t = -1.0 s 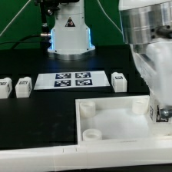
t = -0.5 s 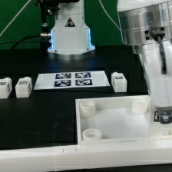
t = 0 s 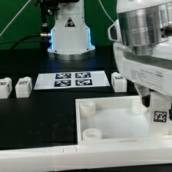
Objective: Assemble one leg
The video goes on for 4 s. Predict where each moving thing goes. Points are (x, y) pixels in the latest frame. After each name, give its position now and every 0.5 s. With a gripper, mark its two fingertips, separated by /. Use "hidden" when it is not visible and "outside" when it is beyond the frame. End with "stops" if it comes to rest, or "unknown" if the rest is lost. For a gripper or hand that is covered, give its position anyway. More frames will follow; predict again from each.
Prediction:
gripper: (150, 107)/outside (142, 110)/outside (139, 114)/outside (148, 113)/(165, 116) (153, 110)/(162, 117) (157, 109)/(158, 117) (157, 105)/(160, 123) (167, 78)/(170, 91) (168, 77)/outside

